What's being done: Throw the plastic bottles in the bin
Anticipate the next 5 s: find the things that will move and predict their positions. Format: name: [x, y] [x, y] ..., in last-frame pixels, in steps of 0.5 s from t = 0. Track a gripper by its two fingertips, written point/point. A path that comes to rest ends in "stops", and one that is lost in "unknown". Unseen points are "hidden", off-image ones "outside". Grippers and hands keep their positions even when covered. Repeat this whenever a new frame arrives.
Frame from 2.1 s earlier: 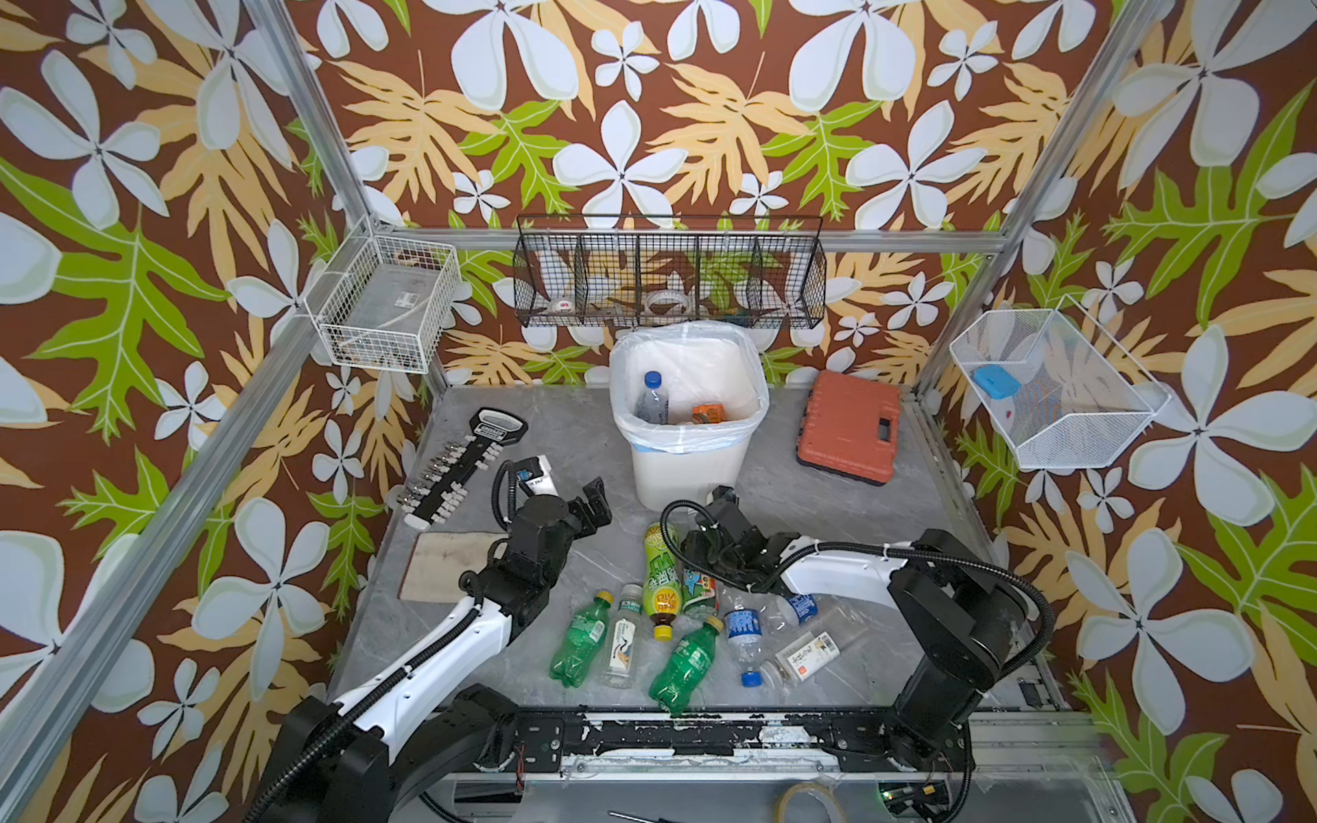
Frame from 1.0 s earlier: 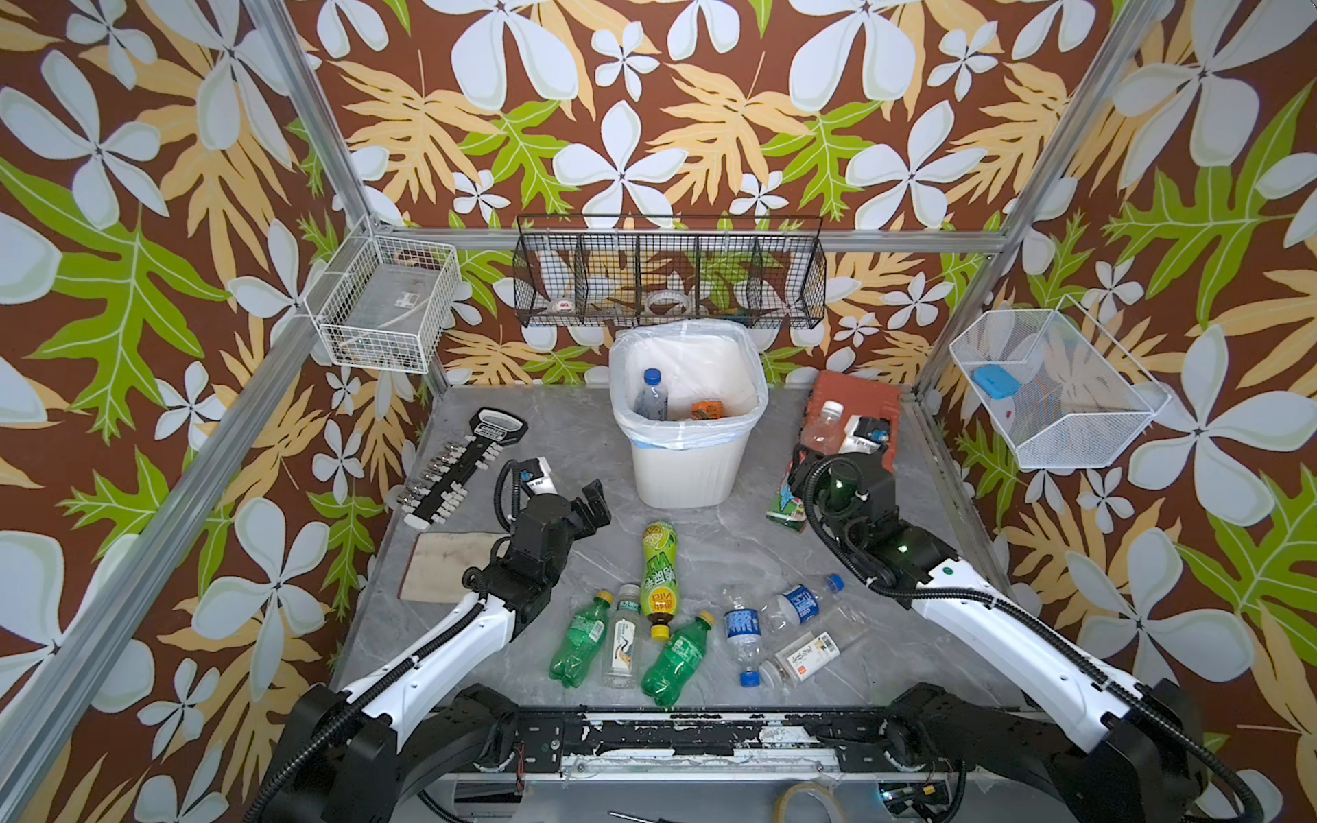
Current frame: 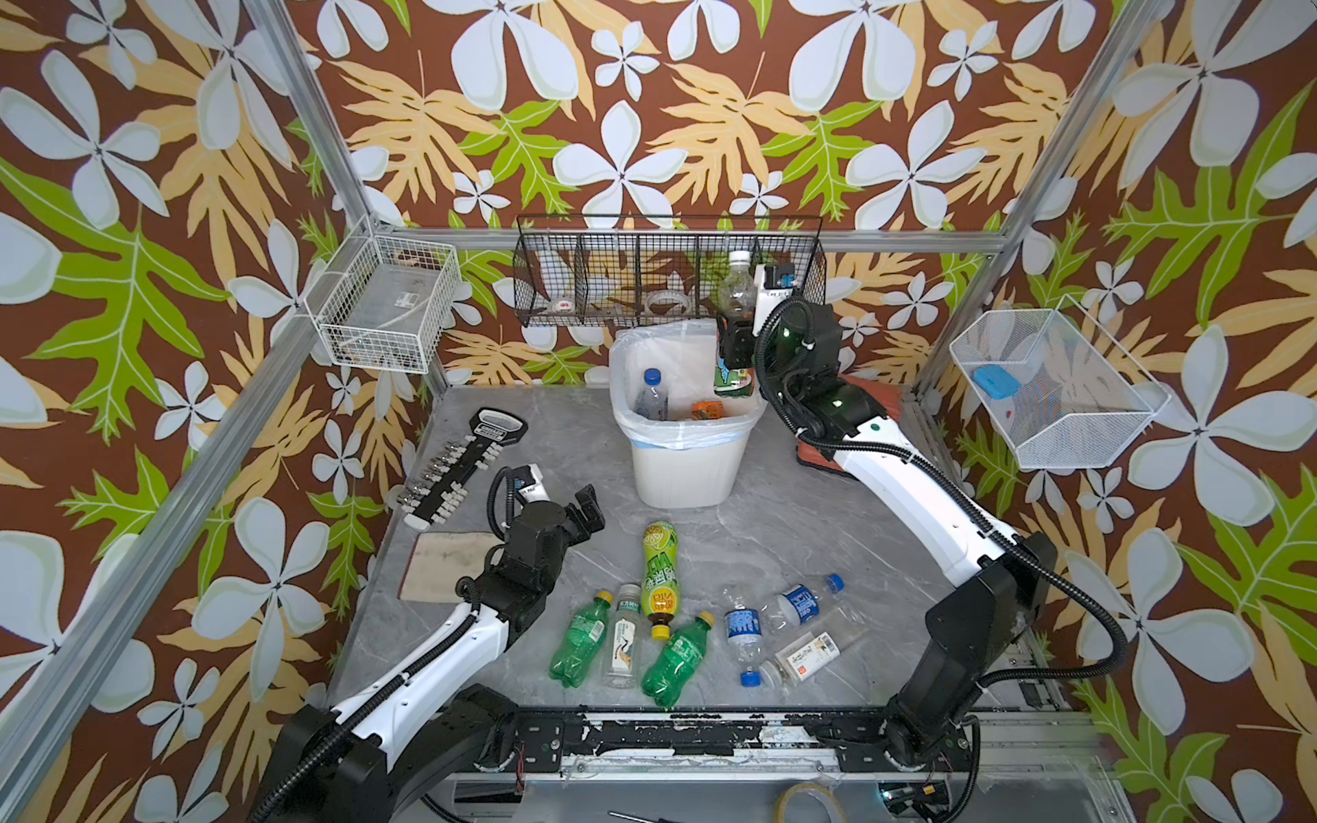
clear bottle with red and green label: [735, 327] [725, 354] [720, 369] [714, 384] [710, 395] stops
yellow-green tea bottle: [661, 576] [661, 576] [661, 576] [661, 576] [661, 576] [661, 576] [665, 573] [662, 565] [631, 542] [604, 490] [635, 382]
left gripper: [570, 502]/[593, 486] [576, 505]/[598, 489] [597, 515]/[620, 504] [618, 525]/[641, 518] [636, 538]/[661, 534] [644, 557]/[677, 554] [651, 554]/[686, 555] [647, 546]/[681, 546] [614, 529]/[644, 522] [585, 482]/[615, 467] [618, 375]/[651, 362]
right gripper: [720, 329]/[755, 333] [708, 334]/[751, 339] [729, 368]/[767, 376] [751, 401]/[783, 413] [769, 427]/[795, 441] [774, 431]/[799, 445] stops

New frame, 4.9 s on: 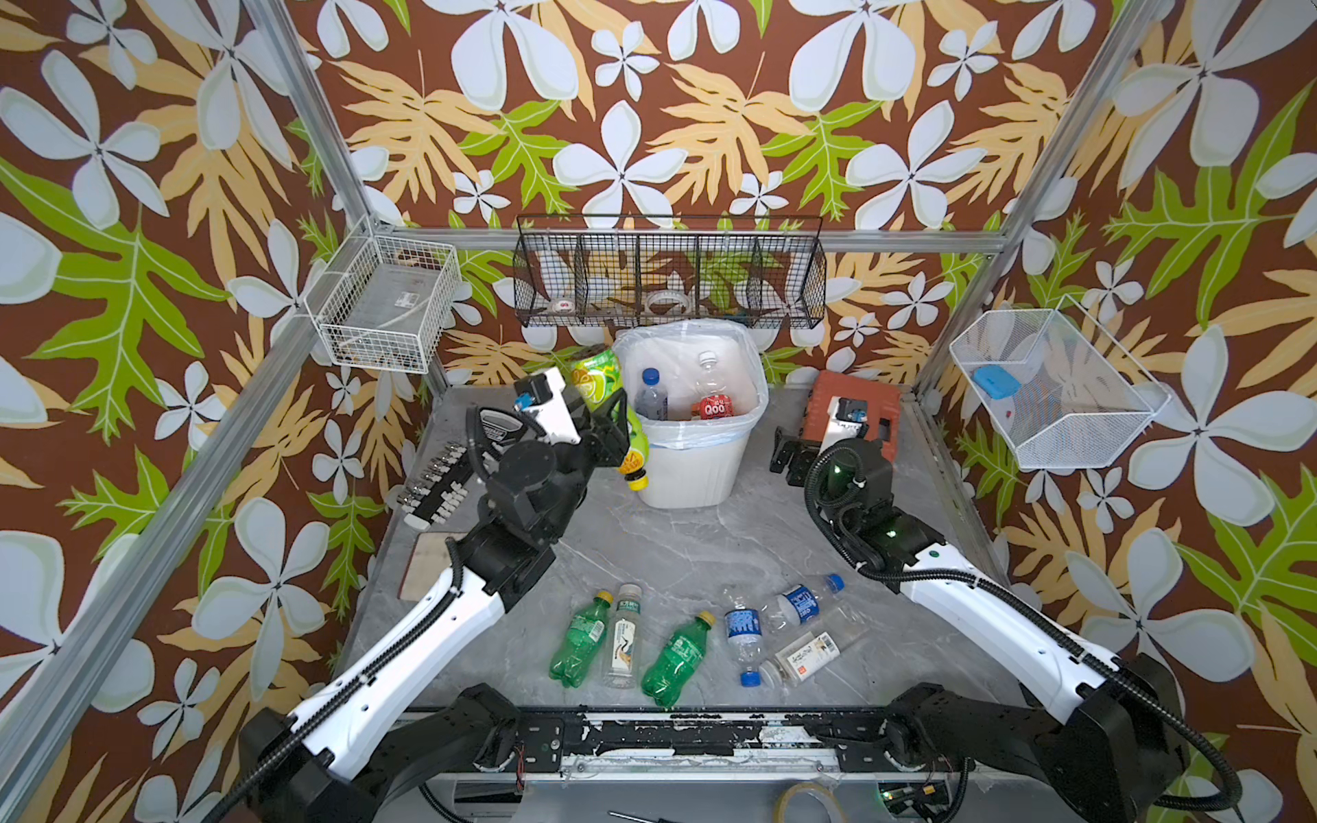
yellow-green tea bottle: [611, 416] [683, 319] [682, 341] [673, 382] stops
clear Pepsi bottle: [794, 607] [794, 607] [794, 607] [794, 607] [794, 607] [794, 607] [794, 607] [786, 597] [771, 587] [763, 576] [766, 537]
left gripper: [593, 409]/[626, 393] [669, 309]/[702, 303] [671, 328]/[704, 326] [661, 350]/[696, 345] [632, 426]/[660, 415] [617, 471]/[640, 457] [619, 471]/[642, 457] [618, 471]/[641, 457] [616, 471]/[639, 457] [613, 471]/[636, 457] [594, 476]/[616, 460]
right gripper: [776, 428]/[800, 442] [788, 428]/[813, 445] [790, 430]/[815, 446] [787, 434]/[812, 449] [780, 452]/[806, 462] [779, 493]/[806, 500] [783, 556]/[812, 570] [772, 563]/[805, 582] [755, 557]/[787, 567] [749, 549]/[780, 556] [752, 518]/[783, 522]

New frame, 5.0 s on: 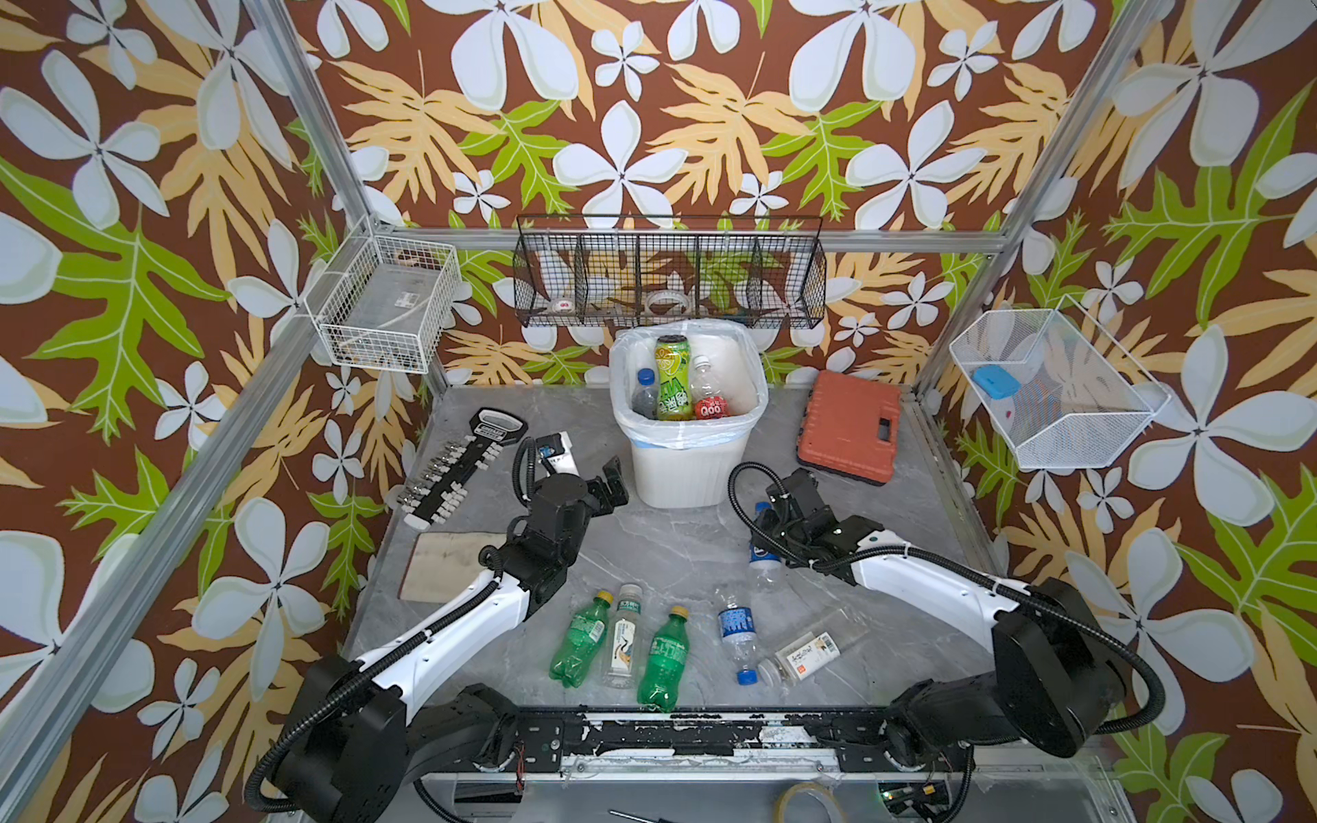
clear Pepsi bottle: [766, 545] [780, 418] [756, 347] [731, 364] [732, 390] stops
green soda bottle: [580, 640] [580, 640] [580, 640] [580, 640] [580, 640] [580, 640] [580, 640] [580, 640] [582, 640] [589, 642] [600, 594]
left gripper: [595, 475]/[617, 459] [579, 488]/[602, 471] [565, 498]/[588, 481] [560, 503]/[582, 486] [564, 504]/[587, 489] [570, 519]/[593, 512] [574, 573]/[602, 570] [571, 613]/[605, 616] [572, 626]/[608, 633] [576, 628]/[611, 634] [587, 585]/[620, 587]
right gripper: [751, 527]/[782, 531] [764, 399]/[796, 405] [740, 327]/[774, 332] [709, 320]/[749, 324] [751, 363]/[784, 373] [780, 398]/[805, 409] [783, 405]/[807, 416] stops

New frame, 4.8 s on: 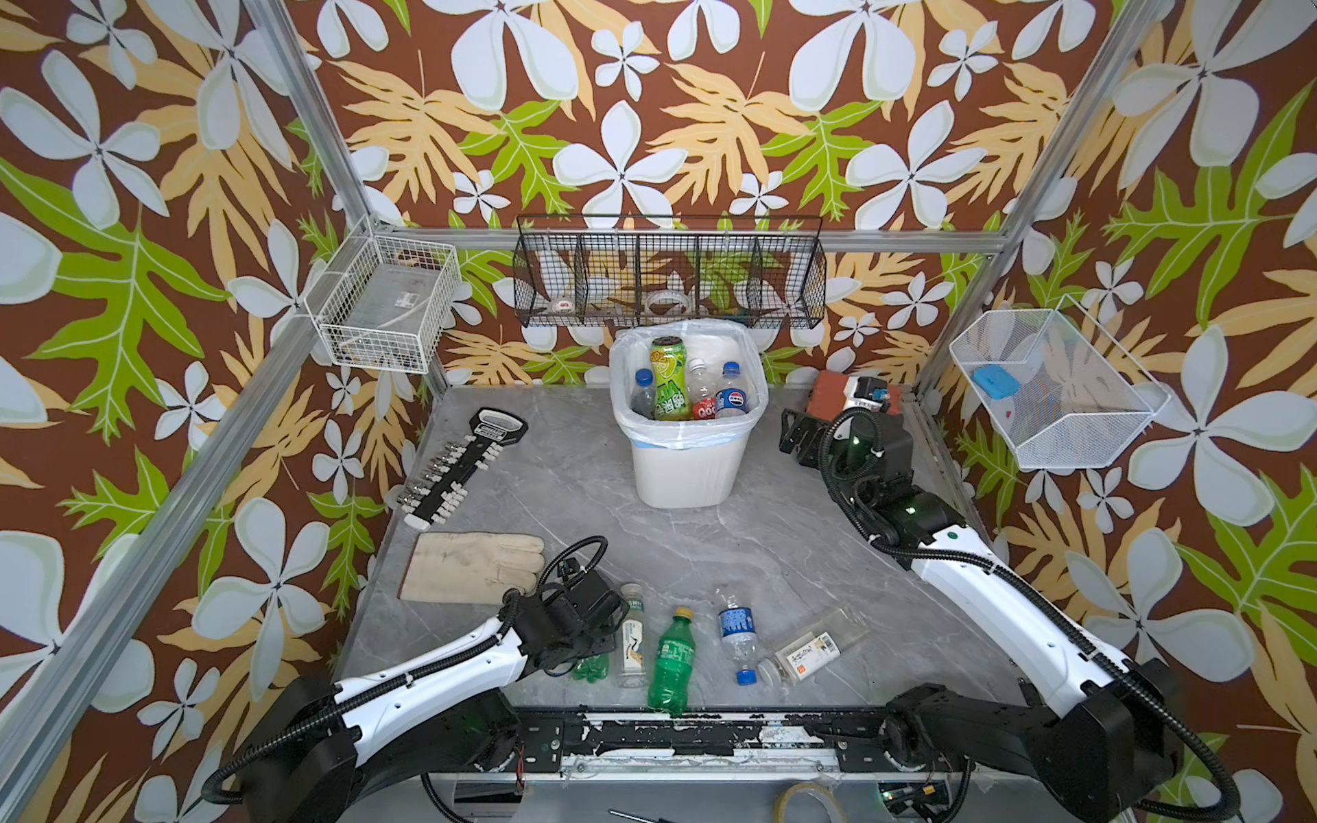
green soda bottle: [597, 636] [606, 511] [626, 393] [654, 337] [654, 360] [656, 390] [663, 401] stops
blue-label water bottle: [737, 632] [737, 632] [737, 632] [737, 632] [737, 632] [737, 632] [737, 632] [737, 632] [737, 632] [735, 630] [735, 592]
left gripper: [584, 621]/[617, 628] [593, 511]/[626, 507] [611, 404]/[644, 393] [640, 347]/[674, 339] [637, 355]/[671, 344] [615, 407]/[646, 393] [582, 497]/[609, 482] stops
right gripper: [784, 409]/[809, 420] [788, 411]/[812, 422] [792, 413]/[817, 426] [796, 418]/[821, 431] [796, 419]/[820, 431] [791, 422]/[816, 433] [783, 436]/[810, 443] [737, 525]/[768, 525] [715, 584]/[750, 583] [713, 610]/[749, 610] [718, 574]/[751, 574]

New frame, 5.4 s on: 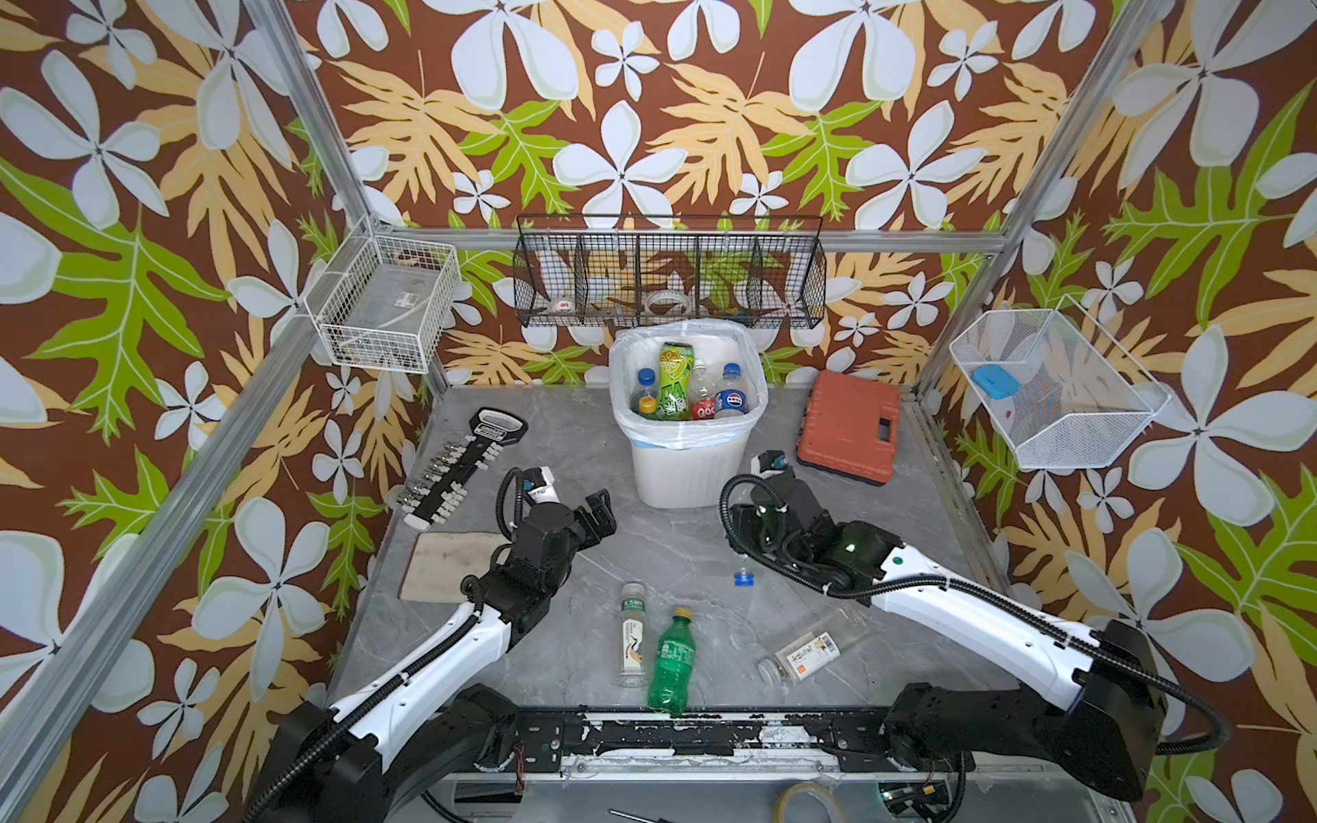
blue-label water bottle: [743, 535] [743, 397] [741, 346] [729, 363] [720, 383] stops
slim clear bottle with white and green label: [632, 634] [632, 634] [632, 634] [632, 634] [632, 634] [632, 634] [632, 634] [632, 633] [632, 630] [632, 628] [611, 509]
left gripper: [582, 506]/[607, 490] [580, 513]/[604, 498] [576, 514]/[601, 500] [579, 512]/[604, 499] [583, 509]/[609, 498] [591, 530]/[616, 523] [612, 585]/[637, 584] [615, 621]/[648, 618] [616, 621]/[649, 621] [617, 621]/[650, 623] [597, 517]/[630, 510]
right gripper: [728, 516]/[761, 518] [724, 387]/[761, 394] [724, 329]/[759, 335] [738, 356]/[774, 365] [771, 400]/[799, 410] [777, 414]/[804, 425] stops

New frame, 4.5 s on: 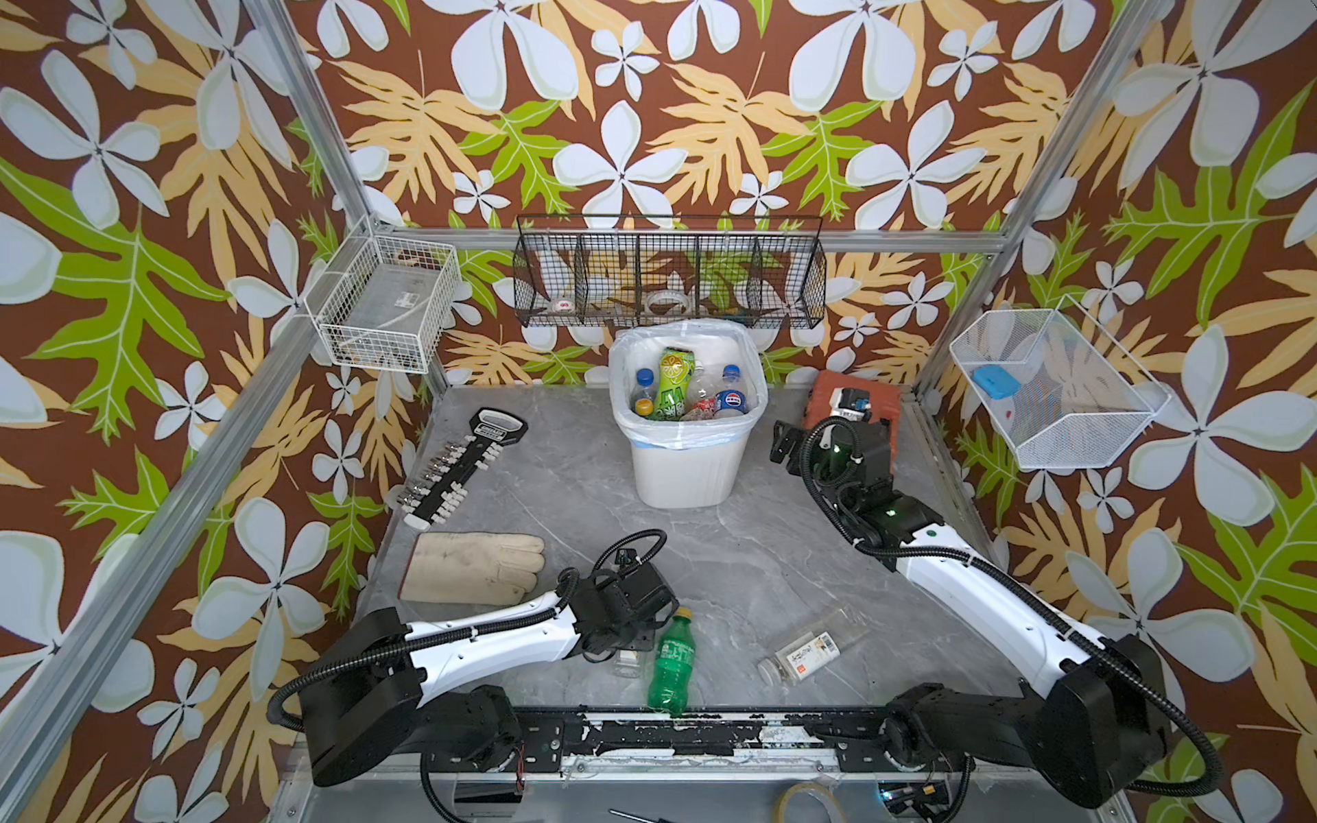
slim clear bottle with white and green label: [632, 628] [611, 509] [621, 422] [656, 360] [652, 379] [649, 387] stops
square clear bottle with white label: [815, 648] [815, 648] [815, 648] [815, 648] [815, 648] [815, 648] [815, 648] [815, 648] [814, 649] [805, 644] [787, 568]
left gripper: [617, 621]/[650, 623] [597, 517]/[630, 510] [608, 430]/[642, 421] [640, 363]/[673, 356] [636, 359]/[669, 346] [620, 417]/[649, 403] [608, 474]/[633, 462] [610, 479]/[635, 467] [607, 486]/[631, 475] stops
right gripper: [776, 422]/[800, 432] [777, 418]/[802, 429] [786, 416]/[811, 427] [797, 421]/[822, 433] [798, 422]/[823, 434] [790, 433]/[816, 442] [782, 465]/[809, 472] [788, 563]/[816, 578] [803, 624]/[836, 650] [791, 620]/[825, 641] [772, 550]/[807, 564]

